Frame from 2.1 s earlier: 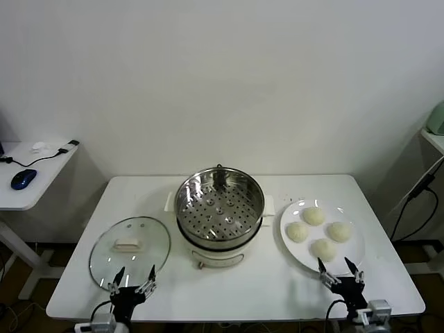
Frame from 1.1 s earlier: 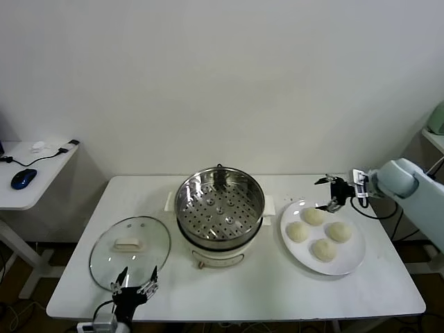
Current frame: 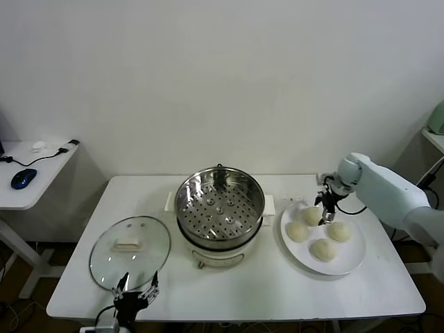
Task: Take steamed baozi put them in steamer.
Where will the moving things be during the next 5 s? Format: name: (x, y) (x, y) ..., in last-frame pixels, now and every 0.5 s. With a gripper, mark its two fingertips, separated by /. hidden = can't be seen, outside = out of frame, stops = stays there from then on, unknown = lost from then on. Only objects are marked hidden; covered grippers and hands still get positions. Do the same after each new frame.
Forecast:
white baozi: (314, 216) (311, 205) (293, 196) (251, 189) (225, 185) (223, 187) stops
white baozi: (297, 232) (297, 232) (297, 232) (297, 232) (297, 232) (297, 232) (297, 232) (297, 232) (297, 232) (297, 232) (296, 222)
robot's right gripper: (317, 206)/(320, 226) (316, 207)/(318, 221) (277, 155)/(285, 171) (225, 176)/(243, 185) (217, 185)/(235, 189) (213, 186)/(236, 192) (230, 157)/(253, 170) (291, 183)/(303, 205) (298, 213)/(304, 235) (299, 220)/(303, 241) (301, 216)/(304, 232)

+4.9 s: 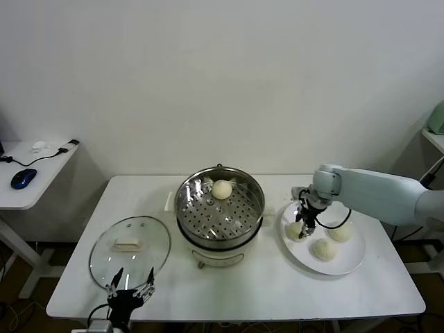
white baozi: (297, 231) (291, 185) (245, 195) (198, 204) stops
white baozi: (324, 250) (324, 250) (324, 250) (324, 250) (324, 250) (324, 250) (324, 250) (324, 249) (323, 248) (310, 213) (260, 188)
robot's left gripper: (122, 268)/(151, 267) (124, 265)/(154, 264) (123, 262)/(153, 261) (124, 261)/(154, 260) (125, 260)/(155, 260) (125, 258)/(155, 257) (122, 263)/(153, 262) stops
robot's right gripper: (300, 221)/(303, 237) (282, 169)/(286, 185) (214, 177)/(217, 195) (200, 197)/(202, 213) (205, 187)/(210, 210) (286, 173)/(297, 196) (322, 224)/(332, 248) (326, 239)/(333, 264) (325, 241)/(330, 262) (309, 202)/(316, 221) (240, 180)/(259, 193)

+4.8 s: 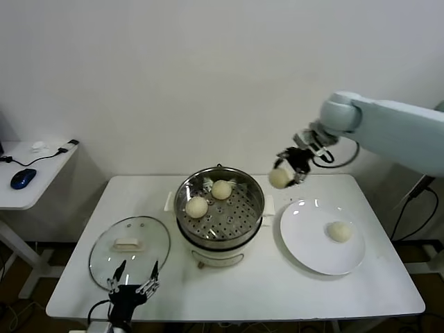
white baozi: (279, 178) (232, 204) (219, 228) stops
white baozi: (339, 232) (339, 232) (339, 232) (339, 232) (339, 232) (339, 232) (339, 232) (338, 231) (321, 194) (294, 192) (266, 201)
robot's right gripper: (266, 171)/(281, 188) (222, 205)/(245, 212) (211, 229)/(233, 232) (211, 213)/(239, 218) (304, 173)/(326, 193) (342, 207)/(353, 231) (344, 219)/(351, 241) (340, 224)/(344, 241) (324, 188)/(328, 205) (263, 169)/(266, 187) (250, 194)/(253, 212)

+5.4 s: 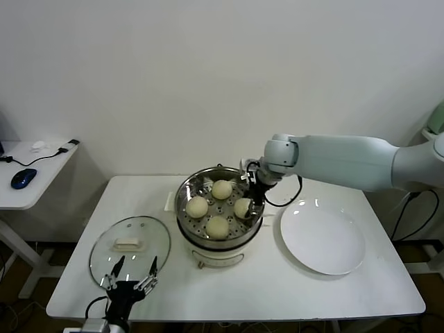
glass lid with white handle: (130, 253) (130, 253) (130, 253) (130, 253) (130, 253) (130, 253) (130, 253) (130, 253) (130, 253) (126, 250) (114, 230)
robot's left gripper: (123, 256)/(154, 256) (123, 253)/(155, 253) (120, 242)/(152, 243) (115, 231)/(147, 233) (100, 228)/(134, 233) (99, 239)/(119, 252) (108, 240)/(119, 253) (114, 232)/(122, 245) (119, 231)/(124, 239) (123, 235)/(123, 236) (99, 216)/(100, 218)
robot's right gripper: (247, 200)/(249, 218) (242, 186)/(245, 209) (251, 124)/(241, 145) (314, 130)/(293, 143) (340, 207)/(315, 211) (343, 240)/(318, 242) (345, 244)/(319, 245) (348, 247)/(321, 247) (347, 246)/(320, 246) (344, 243)/(318, 243) (347, 239)/(320, 240)

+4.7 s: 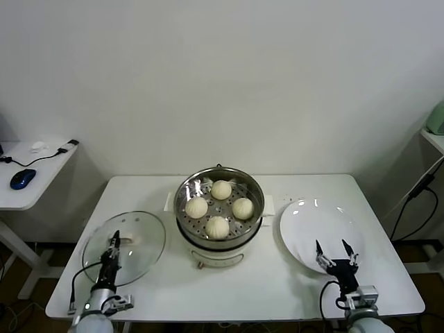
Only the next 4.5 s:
glass lid with white handle: (124, 248) (107, 219) (156, 207) (201, 198) (221, 202) stops
robot's left gripper: (118, 232)/(118, 233) (95, 201)/(96, 203) (133, 182)/(134, 184) (191, 176)/(191, 177) (215, 179)/(215, 181) (212, 181)/(212, 182) (210, 182)/(210, 186) (208, 179)/(214, 195) (153, 180)/(179, 195) (117, 210)/(146, 216)

